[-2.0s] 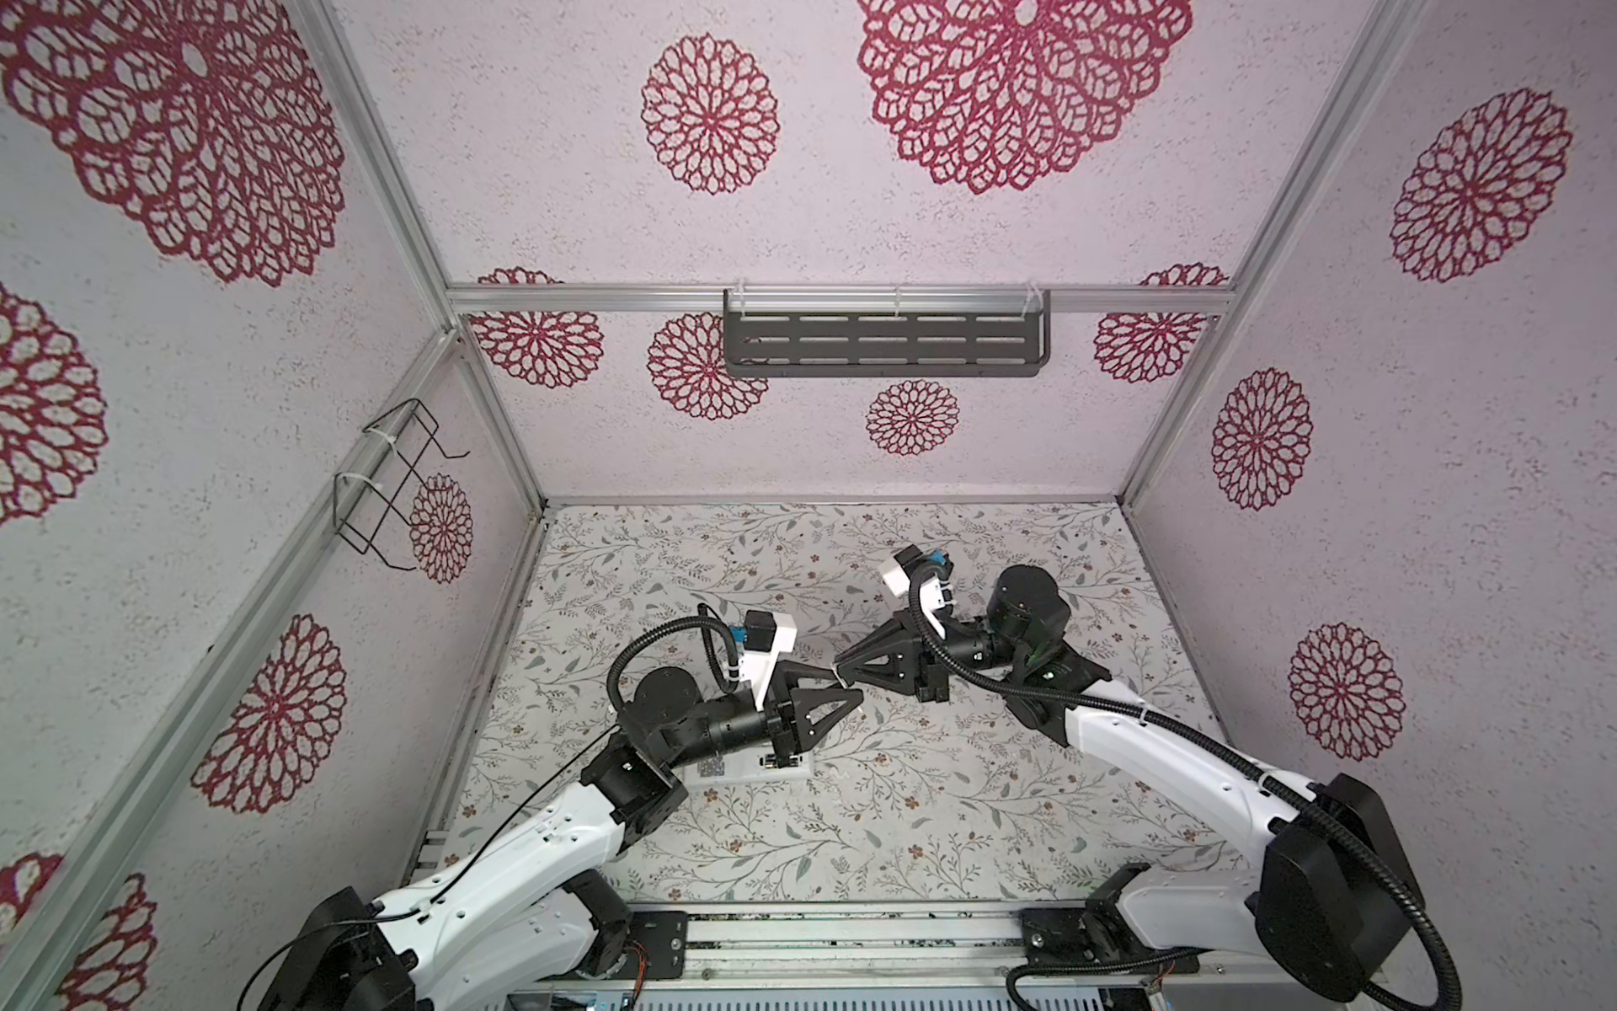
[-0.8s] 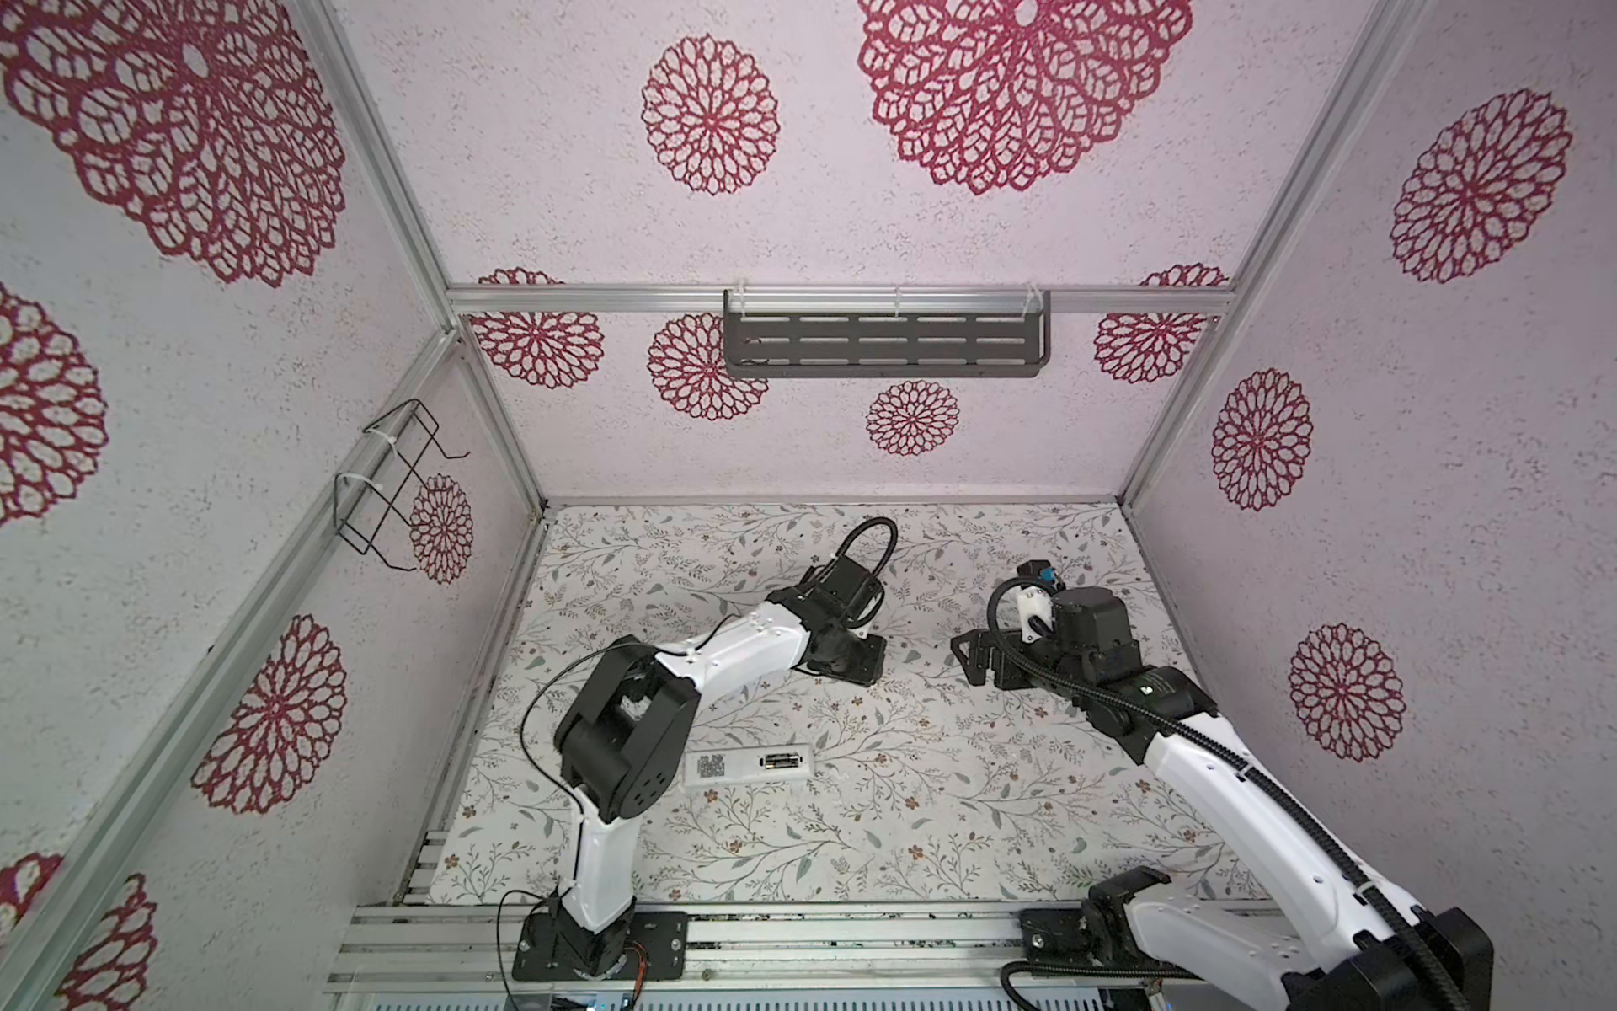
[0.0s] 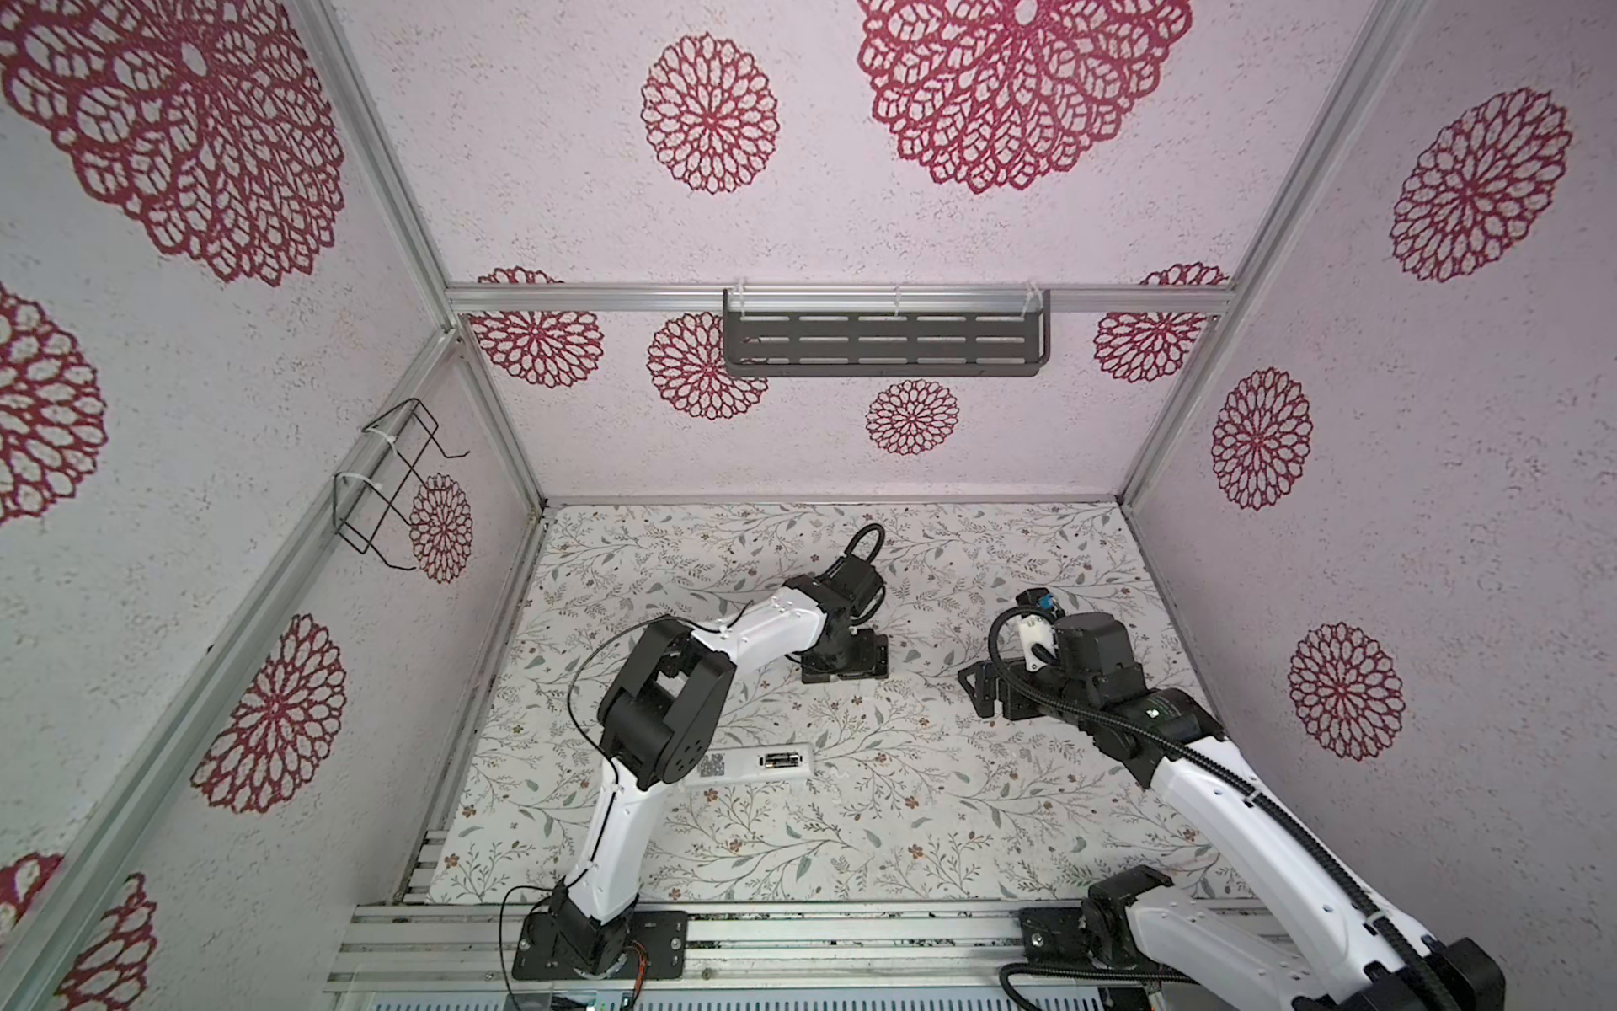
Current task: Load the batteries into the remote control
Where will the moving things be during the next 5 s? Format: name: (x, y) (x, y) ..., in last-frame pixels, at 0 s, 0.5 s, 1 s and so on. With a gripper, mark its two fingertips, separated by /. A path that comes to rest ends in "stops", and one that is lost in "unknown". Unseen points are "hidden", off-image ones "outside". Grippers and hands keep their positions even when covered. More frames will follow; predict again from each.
robot's left gripper: (828, 676)/(880, 672) (708, 677)/(772, 660) (676, 780)/(734, 748) (705, 793)/(755, 756) (712, 760)/(760, 726) (678, 751)/(728, 715) (660, 754)/(712, 719) stops
robot's right gripper: (960, 678)/(1019, 671) (889, 701)/(944, 693) (837, 680)/(888, 671) (836, 689)/(859, 680) (842, 705)/(859, 695) (841, 699)/(859, 688) (841, 696)/(854, 688) (824, 735)/(834, 725) (784, 756)/(793, 744) (767, 767)/(775, 754) (769, 766)/(777, 753)

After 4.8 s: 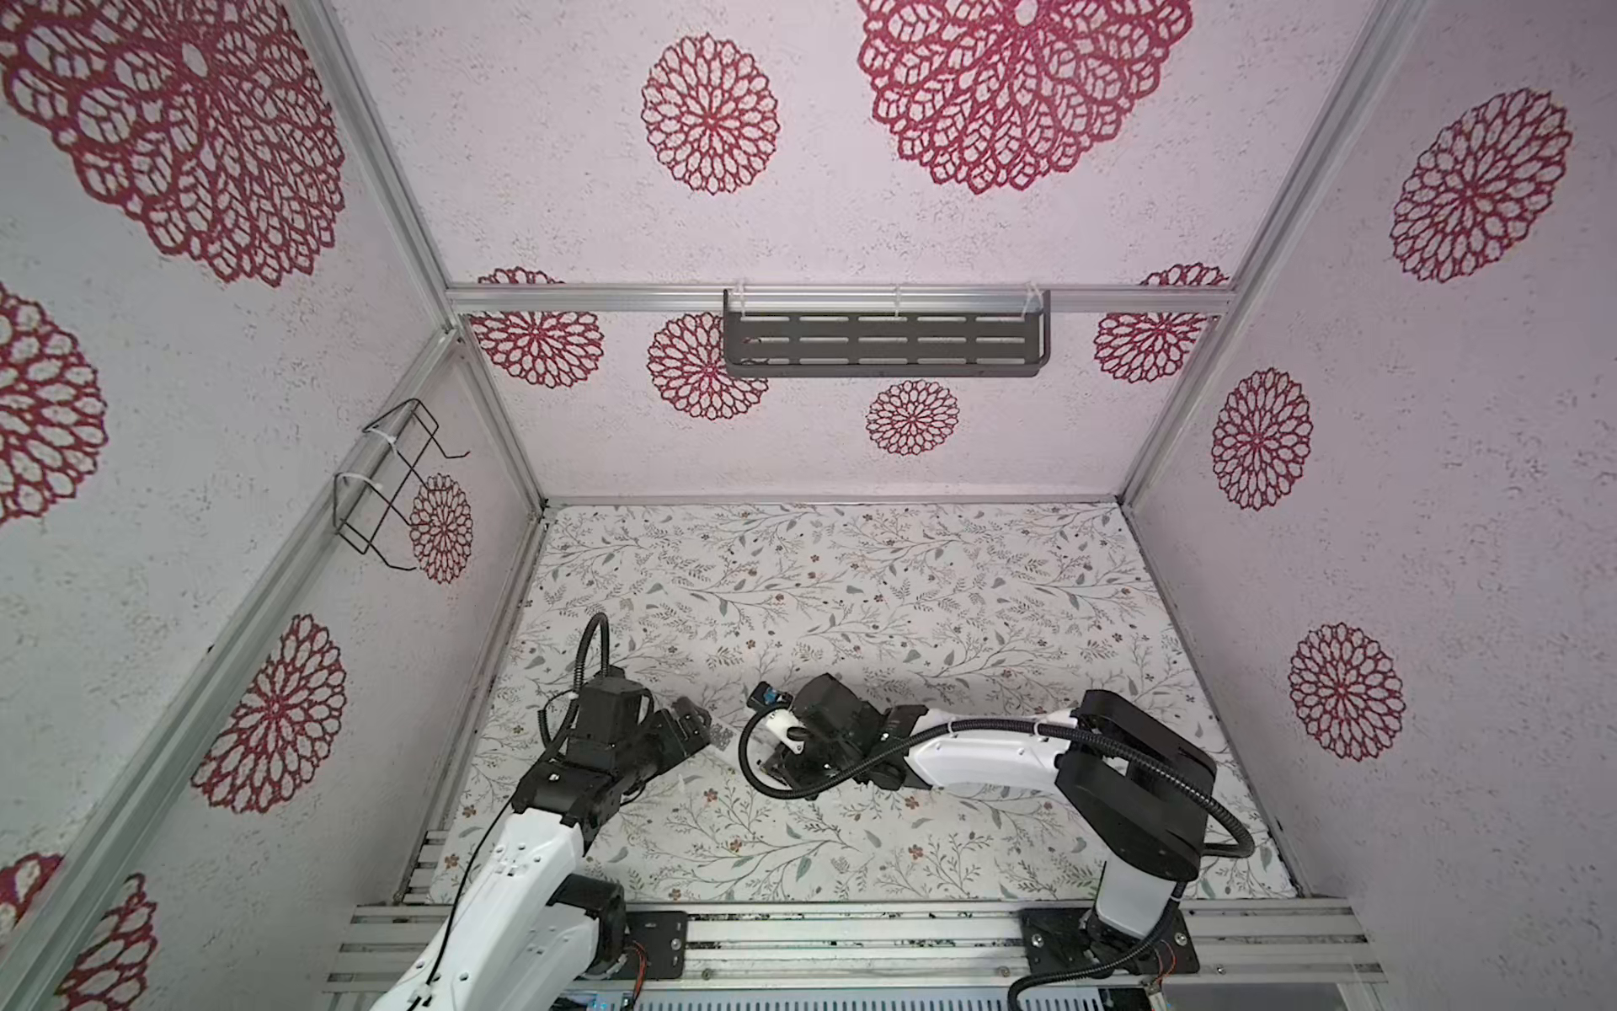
robot's left gripper: (657, 751)/(709, 717) (657, 751)/(708, 717) (655, 750)/(706, 715) (656, 750)/(706, 715) (655, 750)/(706, 715) (670, 738)/(710, 711) (690, 729)/(718, 711) (682, 733)/(721, 706) (661, 736)/(710, 702) stops

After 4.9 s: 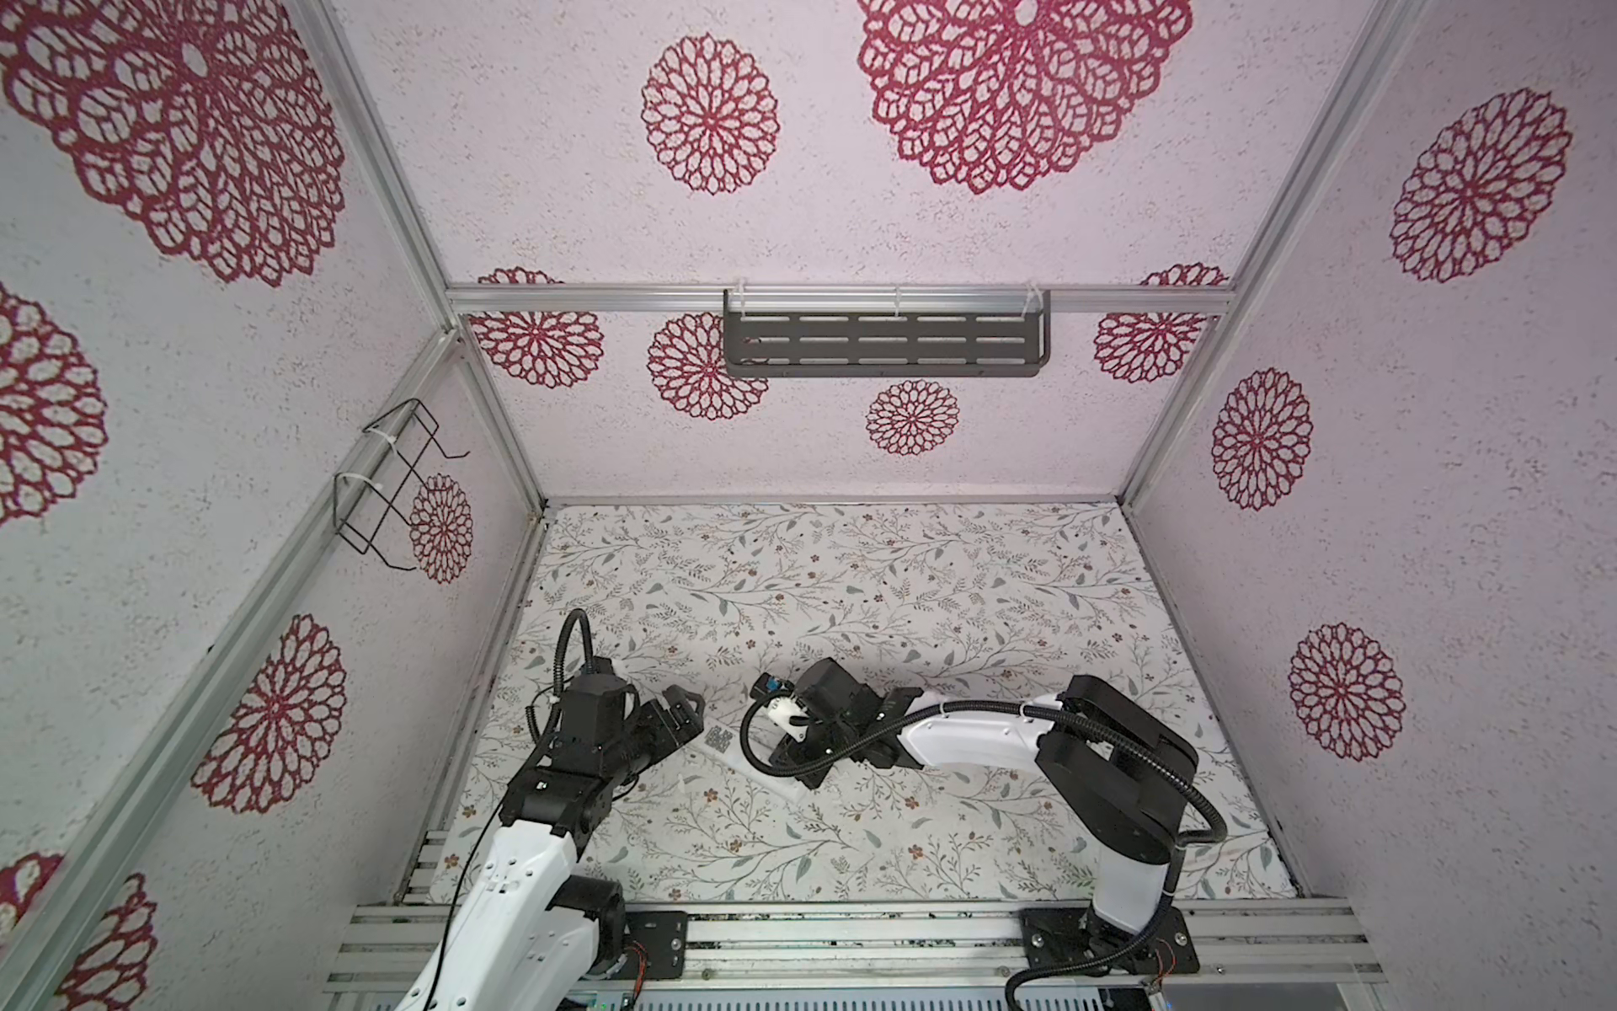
white remote control: (755, 761) (755, 761) (755, 761) (755, 761) (755, 761) (755, 761) (755, 761) (755, 761) (755, 756) (765, 695) (791, 642)
robot's left gripper: (653, 735)/(702, 701) (650, 735)/(700, 700) (646, 735)/(695, 699) (646, 735)/(695, 699) (646, 734)/(695, 699) (644, 733)/(693, 698) (644, 733)/(692, 697) (643, 731)/(691, 696) (646, 727)/(693, 692) (678, 699)/(719, 682) (738, 658)/(769, 674)
robot's right gripper: (771, 765)/(776, 758) (764, 766)/(769, 759) (768, 772)/(772, 765) (785, 780)/(789, 774) (772, 773)/(776, 766) (773, 777)/(787, 758) (783, 800)/(812, 755) (771, 794)/(799, 751) (770, 784)/(786, 757) (778, 732)/(799, 711) (813, 681)/(833, 665)

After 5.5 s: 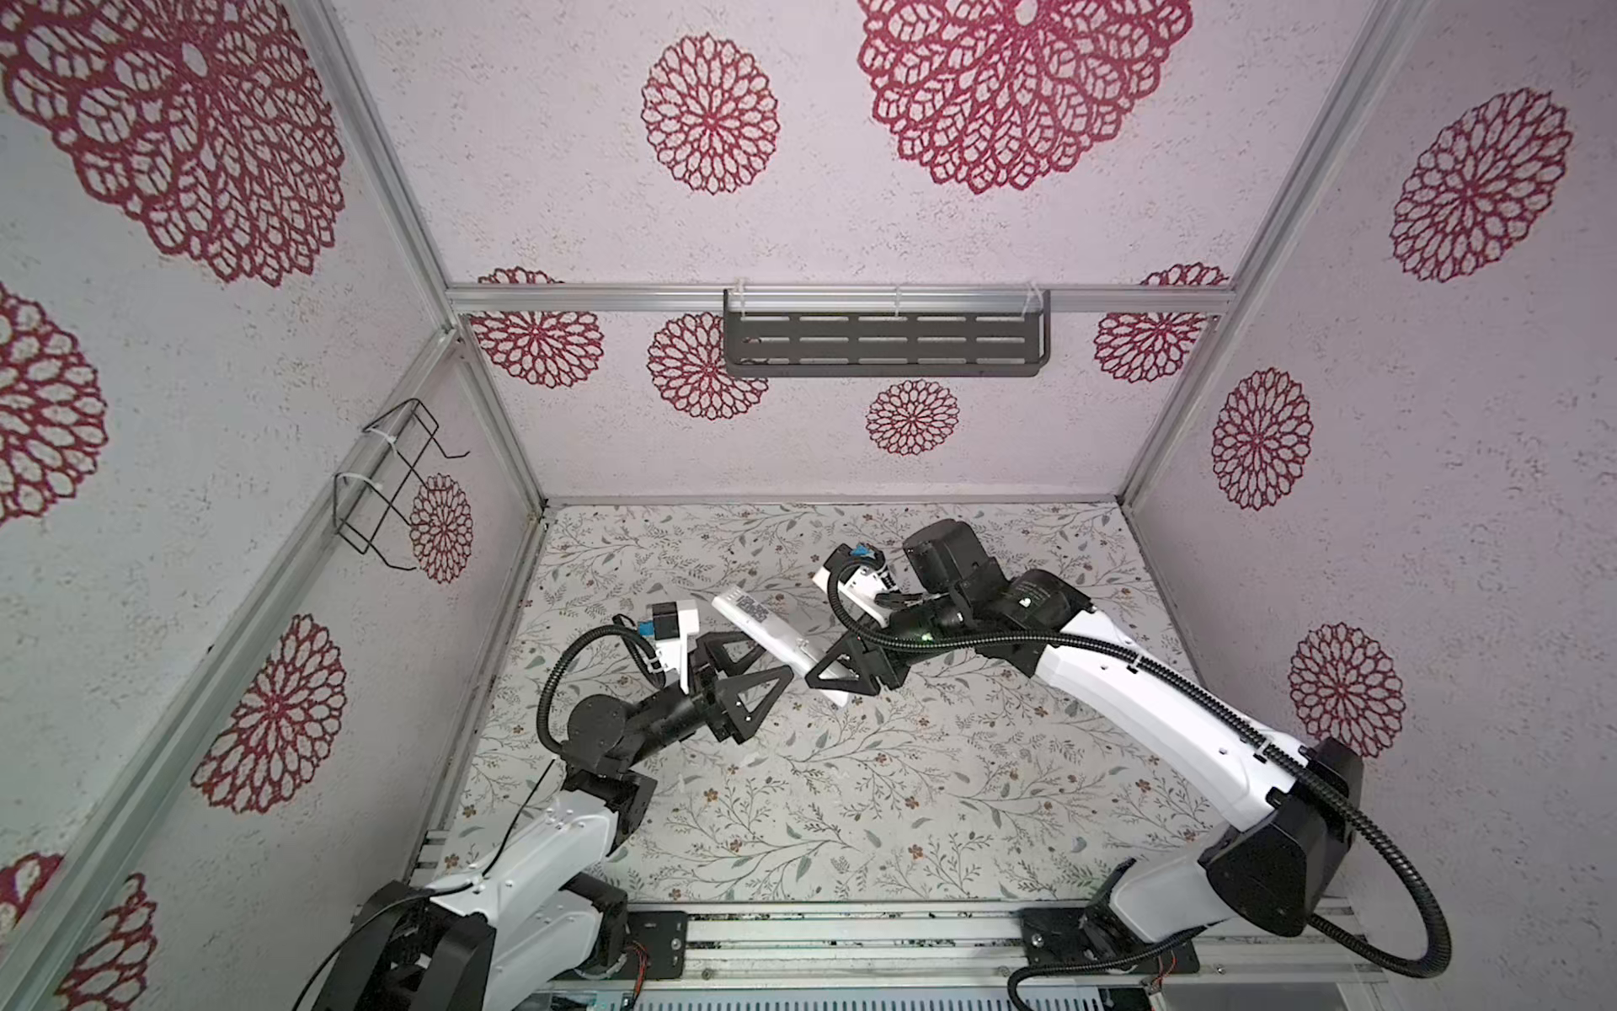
white remote control: (781, 645) (776, 648) (777, 653) (782, 654) (786, 657) (787, 665) (784, 684) (790, 697) (796, 706) (804, 719) (808, 732)
robot's left gripper: (772, 634)/(790, 671) (782, 624)/(791, 666) (785, 632)/(791, 657) (789, 639)/(794, 663) (793, 645)/(799, 666) (794, 652)/(801, 671) (786, 676)/(798, 692) (788, 690)/(802, 700) (791, 698)/(807, 708) (796, 713)/(813, 719) (802, 730)/(824, 732)
robot's right gripper: (810, 680)/(823, 663) (807, 683)/(815, 667) (808, 688)/(814, 670) (807, 690)/(815, 668) (826, 698)/(836, 668) (834, 665)/(839, 657) (828, 692)/(835, 685) (819, 707)/(825, 700) (815, 713)/(822, 706) (817, 738)/(823, 732) (822, 768)/(828, 764)

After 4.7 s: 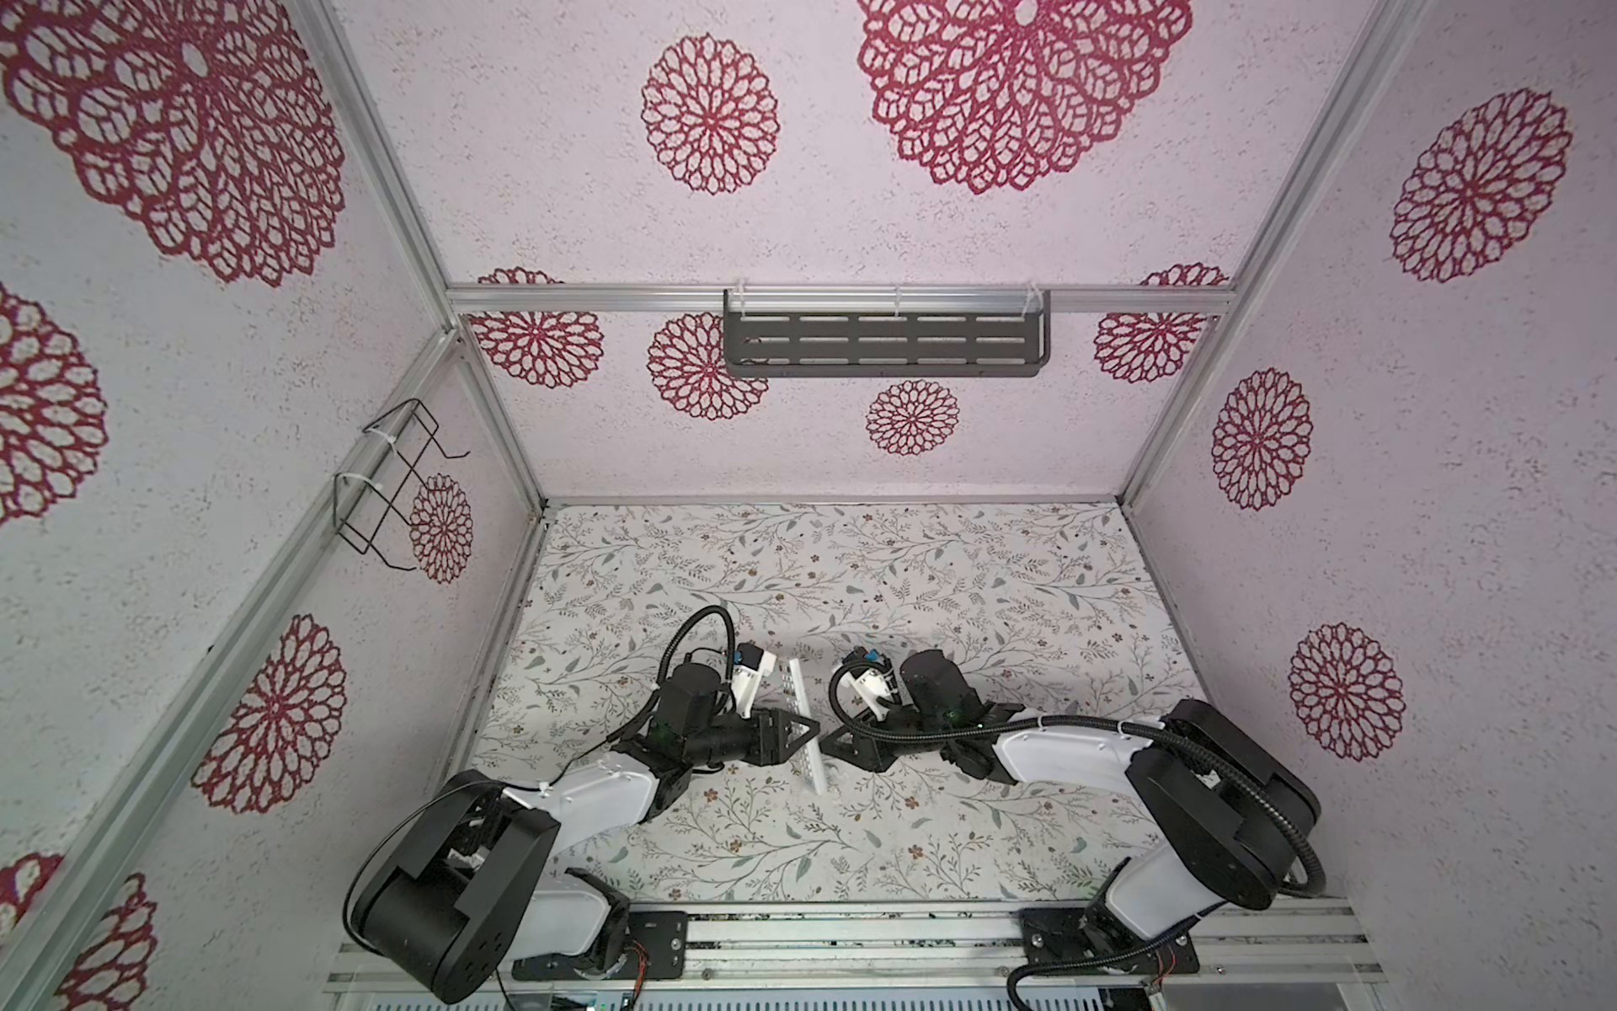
robot's left gripper: (799, 724)/(819, 729) (807, 728)/(829, 730) (813, 731)/(842, 733) (808, 721)/(851, 722) (798, 733)/(842, 733) (798, 762)/(843, 762) (759, 711)/(813, 706) (573, 652)/(641, 627) (535, 662)/(600, 637) (537, 640)/(600, 616) (536, 635)/(598, 610)
robot's right gripper: (819, 750)/(825, 745) (820, 771)/(826, 768) (826, 765)/(832, 762) (846, 754)/(853, 752) (865, 751)/(874, 750) (843, 723)/(851, 721) (870, 713)/(891, 706) (942, 655)/(1001, 638) (1001, 653)/(1063, 644) (1038, 651)/(1101, 656) (1045, 640)/(1109, 649)

